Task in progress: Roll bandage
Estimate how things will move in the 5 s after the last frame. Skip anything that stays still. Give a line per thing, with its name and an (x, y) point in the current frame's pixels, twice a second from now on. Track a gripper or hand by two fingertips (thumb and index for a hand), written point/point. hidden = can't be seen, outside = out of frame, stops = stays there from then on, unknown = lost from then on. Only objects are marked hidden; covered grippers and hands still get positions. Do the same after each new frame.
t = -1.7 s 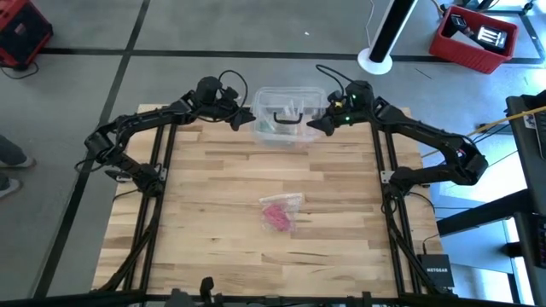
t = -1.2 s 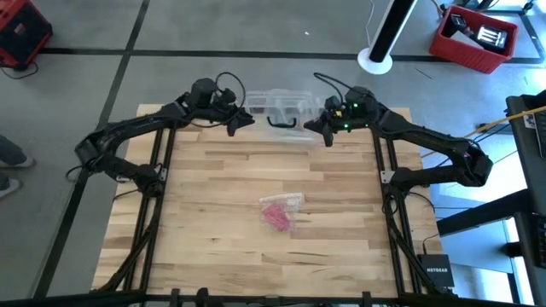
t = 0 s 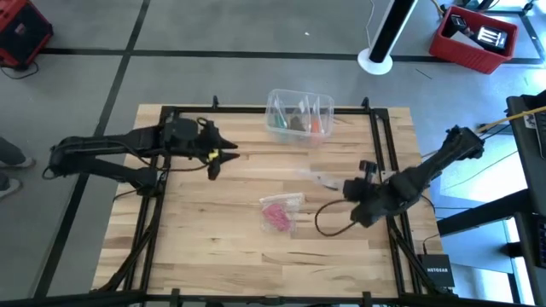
clear lid with black handle: (329, 181) (338, 187) (340, 193) stops
plastic bag with pink bandage: (281, 211) (281, 211) (281, 211) (281, 212) (280, 212) (283, 179) (287, 136) (307, 101) (294, 107) (294, 119) (293, 118)
robot's left gripper: (238, 146)/(239, 153) (248, 167)/(249, 174) (261, 189)/(261, 196) (255, 197)/(255, 204) (254, 199)/(254, 206) (247, 197)/(248, 204) (233, 168)/(234, 176) (232, 170)/(234, 178) (232, 172)/(234, 180) stops
robot's right gripper: (346, 187)/(346, 185) (355, 207)/(357, 198) (338, 226)/(342, 206) (297, 205)/(304, 192) (290, 201)/(293, 195) (286, 195)/(286, 195) (289, 144)/(289, 144) (308, 91)/(308, 91) (297, 102)/(297, 102) (292, 118)/(293, 118) (288, 117)/(299, 110)

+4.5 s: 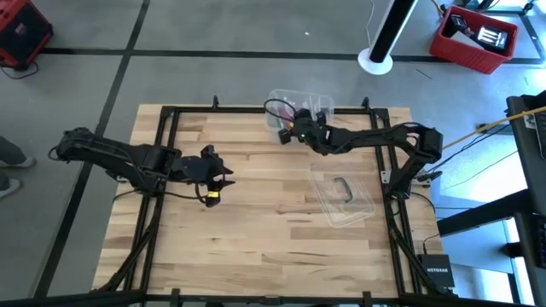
clear lid with black handle: (342, 194) (342, 194) (342, 194) (340, 196) (326, 207) (312, 217) (308, 217) (305, 213) (298, 205) (291, 198) (290, 196)
robot's left gripper: (233, 173)/(234, 181) (235, 174)/(236, 183) (240, 176)/(241, 184) (251, 190)/(251, 198) (260, 218)/(260, 227) (280, 225)/(278, 233) (282, 218)/(278, 225) (278, 224)/(278, 224) (277, 229)/(277, 229) (264, 217)/(264, 217) (264, 218)/(264, 218)
robot's right gripper: (292, 118)/(293, 118) (288, 117)/(299, 110) (333, 169)/(342, 157) (325, 199)/(333, 188) (302, 223)/(308, 212) (294, 234)/(296, 221) (308, 226)/(311, 212) (307, 222)/(310, 208) (329, 228)/(329, 210) (330, 213)/(330, 195) (315, 202)/(315, 191)

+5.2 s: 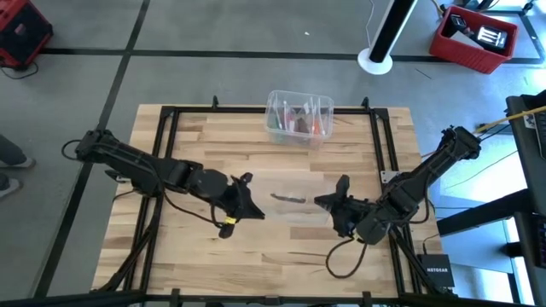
clear lid with black handle: (290, 196) (290, 178) (290, 167) (289, 159) (285, 159) (281, 156) (276, 143) (270, 121) (265, 95) (265, 88) (268, 93)
robot's left gripper: (265, 215)/(265, 216) (250, 190)/(249, 199) (276, 175)/(277, 182) (287, 156)/(287, 162) (287, 162)/(287, 169) (287, 157)/(287, 162) (281, 150)/(281, 152) (266, 107)/(266, 109) (250, 91)/(250, 92) (257, 93)/(257, 94) (258, 95)/(258, 96)
robot's right gripper: (315, 199)/(315, 198) (317, 188)/(318, 187) (320, 173)/(321, 171) (318, 174)/(319, 172) (313, 172)/(314, 170) (310, 175)/(311, 173) (315, 184)/(321, 171) (333, 155)/(342, 141) (338, 132)/(348, 124) (347, 113)/(358, 109) (320, 120)/(327, 112)

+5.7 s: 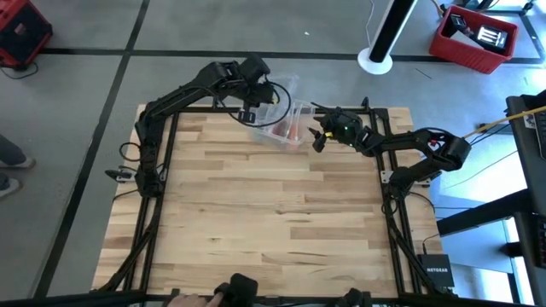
clear lid with black handle: (273, 101) (276, 111) (274, 114) (272, 117) (270, 118) (269, 118) (271, 118) stops
hand on the left: (224, 305)/(220, 294) (245, 305)/(241, 293) (247, 305)/(243, 294) (250, 305)/(244, 295) (248, 305)/(242, 295) (242, 305)/(237, 294) (248, 305)/(244, 293) (252, 304)/(248, 289) (254, 303)/(251, 287) (255, 302)/(252, 286) outside
robot's left gripper: (260, 97)/(260, 98) (271, 107)/(271, 109) (280, 117)/(280, 119) (272, 113)/(271, 115) (271, 112)/(270, 115) (267, 108)/(266, 110) (271, 111)/(271, 113) (273, 112)/(273, 115) (275, 112)/(274, 114) (276, 112)/(276, 115) (279, 104)/(276, 114)

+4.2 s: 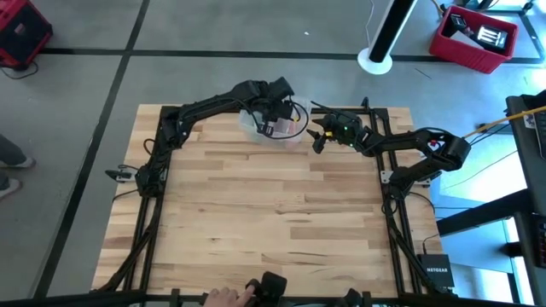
robot's left gripper: (276, 112)/(275, 114) (277, 110)/(275, 117) (273, 94)/(272, 105) (239, 103)/(240, 108) (229, 110)/(229, 113) (235, 124)/(235, 124) (225, 150)/(225, 150) (218, 156)/(218, 156) (213, 156)/(213, 156) stops
robot's right gripper: (307, 129)/(313, 121) (308, 127)/(314, 119) (313, 124)/(320, 115) (302, 126)/(306, 116) (290, 151)/(292, 140) (302, 148)/(303, 138) (322, 146)/(323, 145) (331, 150)/(331, 150) (339, 151)/(339, 151) stops

